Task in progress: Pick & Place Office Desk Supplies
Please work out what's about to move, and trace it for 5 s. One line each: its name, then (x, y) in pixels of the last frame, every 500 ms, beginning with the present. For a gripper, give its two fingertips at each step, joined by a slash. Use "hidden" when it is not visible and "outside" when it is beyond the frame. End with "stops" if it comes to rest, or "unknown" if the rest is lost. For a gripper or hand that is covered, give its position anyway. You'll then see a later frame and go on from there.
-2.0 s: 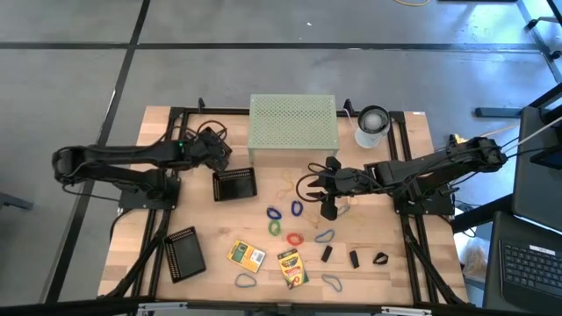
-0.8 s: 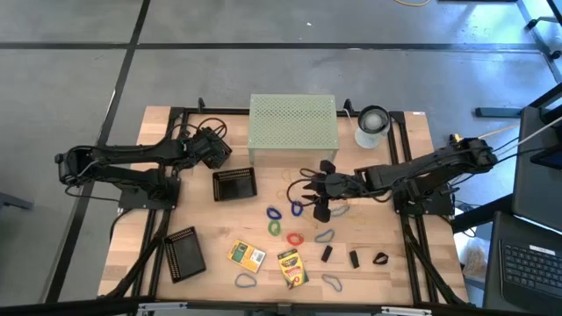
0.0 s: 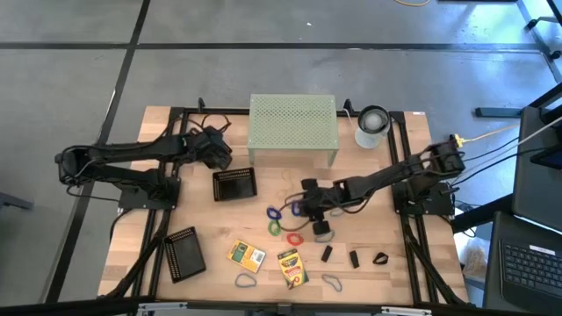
blue hair tie: (297, 208) (295, 207) (295, 207) (295, 208) (294, 208) (290, 208) (280, 204) (274, 203) (270, 206) (270, 206) (262, 199)
robot's left gripper: (218, 143)/(225, 149) (227, 146)/(233, 152) (229, 148)/(235, 154) (230, 150)/(236, 156) (236, 153)/(241, 160) (254, 174)/(256, 184) (274, 194)/(274, 207) (277, 200)/(276, 212) (276, 204)/(276, 208) (276, 205)/(276, 206) (274, 194)/(274, 195)
robot's right gripper: (300, 217)/(298, 210) (298, 221)/(295, 214) (297, 217)/(295, 210) (297, 218)/(295, 212) (296, 215)/(296, 214) (293, 211)/(293, 210) (283, 208)/(283, 207) (279, 206)/(278, 205) (275, 205)/(275, 204) (275, 206)/(275, 202) (297, 198)/(297, 186)

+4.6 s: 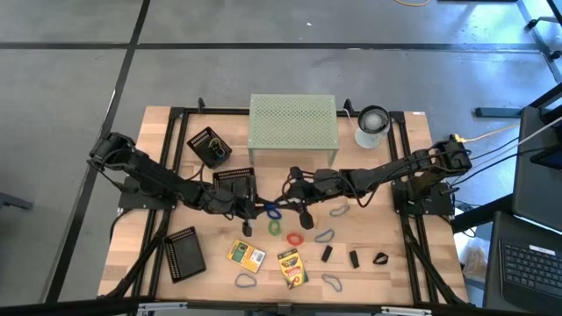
blue hair tie: (270, 206) (260, 197) (249, 188) (238, 178) (240, 183) hidden (240, 184) (240, 184) (239, 184) (238, 183) hidden
robot's left gripper: (276, 205)/(276, 206) (272, 189)/(272, 191) (249, 175)/(250, 176) (236, 180)/(237, 182) (235, 177)/(238, 182) (256, 186)/(257, 193) (269, 204)/(268, 211) (272, 210)/(270, 220) (270, 205)/(270, 214) (271, 210)/(271, 211) (285, 204)/(285, 205)
robot's right gripper: (276, 207)/(275, 201) (300, 195)/(300, 184) (302, 194)/(303, 182) (303, 194)/(303, 182) (303, 194)/(303, 182) (296, 202)/(296, 190) stops

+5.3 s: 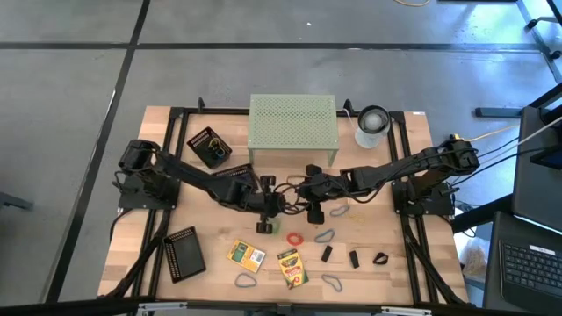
blue hair tie: hidden hidden (263, 186) (249, 183) (240, 182) (240, 184) (241, 184) hidden (241, 184) stops
robot's left gripper: (280, 204)/(280, 205) (276, 196)/(276, 197) (266, 185)/(266, 187) (242, 179)/(243, 181) (233, 178)/(234, 180) (233, 177)/(234, 179) (238, 176)/(241, 181) (256, 193)/(258, 200) (261, 198)/(263, 206) (274, 207)/(275, 218) (278, 205)/(280, 216)
robot's right gripper: (295, 204)/(295, 193) (295, 204)/(295, 193) (295, 203)/(295, 192) (294, 203)/(294, 192) (293, 203)/(293, 192) (293, 203)/(293, 191) (290, 203)/(290, 192) (291, 207)/(291, 196) (292, 220)/(292, 209) stops

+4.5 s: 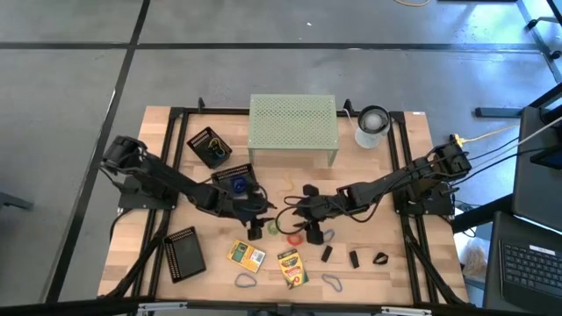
green hair tie: (274, 226) (274, 226) (274, 226) (273, 225) (273, 219) (275, 211) (276, 202) (271, 197) (254, 193) (241, 185) (238, 183)
robot's left gripper: (274, 207)/(275, 218) (278, 205)/(280, 216) (276, 213)/(277, 224) (274, 215)/(275, 224) (275, 219)/(275, 220) (277, 213)/(277, 214) (275, 196)/(275, 197) (270, 194)/(270, 195) (252, 187)/(252, 187) (238, 183)/(238, 183) (234, 175)/(234, 176)

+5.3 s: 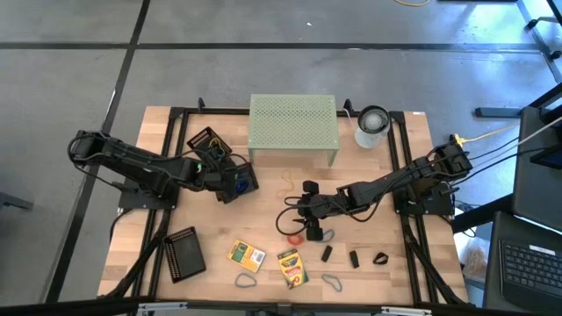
red hair tie: (295, 239) (295, 239) (295, 239) (295, 239) (295, 239) (295, 239) (295, 238) (295, 232) (292, 210) (289, 189) (284, 181)
robot's left gripper: (233, 171)/(234, 174) (232, 170)/(235, 176) (232, 170)/(235, 176) (242, 170)/(244, 175) (252, 169)/(254, 174) (254, 174)/(256, 179) (254, 174)/(257, 179) (254, 174)/(257, 179) (258, 176)/(260, 182) (268, 178)/(269, 190) (275, 177)/(276, 189)
robot's right gripper: (293, 220)/(293, 209) (293, 220)/(292, 209) (291, 220)/(290, 208) (298, 227)/(298, 216) (305, 234)/(302, 223) (296, 236)/(294, 225) (294, 237)/(292, 226) (293, 232)/(292, 227) (289, 214)/(289, 213) (288, 185)/(288, 185) (284, 176)/(284, 176)

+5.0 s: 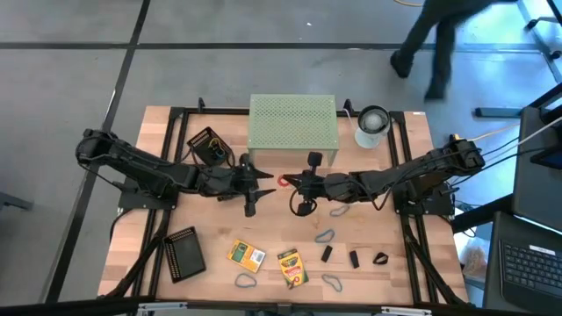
red hair tie: (284, 181) (284, 180) (282, 178) (281, 176) (282, 174) (275, 172) (250, 173) (240, 178) (241, 181) hidden hidden
robot's left gripper: (275, 177)/(276, 189) (280, 177)/(282, 187) (279, 174)/(281, 182) (279, 174)/(280, 177) (279, 175)/(280, 175) (273, 173)/(273, 174) (240, 174)/(241, 175) (233, 177)/(233, 179) (235, 175)/(238, 182) (251, 179)/(254, 187) (252, 182)/(255, 190)
robot's right gripper: (284, 176)/(284, 176) (283, 176)/(283, 175) (283, 175)/(283, 175) (282, 175)/(282, 175) (281, 178)/(283, 171) (297, 187)/(300, 172) (306, 199)/(308, 186) (310, 202)/(313, 190) (328, 208)/(331, 196) (340, 211)/(341, 200) (343, 214)/(344, 205)

